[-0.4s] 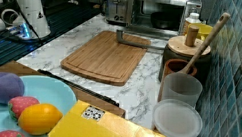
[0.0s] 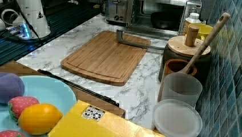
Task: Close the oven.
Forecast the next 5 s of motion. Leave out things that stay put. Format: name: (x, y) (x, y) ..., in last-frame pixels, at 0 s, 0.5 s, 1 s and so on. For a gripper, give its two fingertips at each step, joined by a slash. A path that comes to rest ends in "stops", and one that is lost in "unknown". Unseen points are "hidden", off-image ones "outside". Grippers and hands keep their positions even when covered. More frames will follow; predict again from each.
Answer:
black robot gripper: outside outside (133, 22)/(136, 22) (141, 25)/(144, 25) (139, 35)/(142, 36) (133, 44)/(137, 45) (132, 46)/(135, 46) (131, 47)/(134, 47) (133, 47)/(136, 48) (137, 47)/(140, 48) (140, 47)/(143, 48)

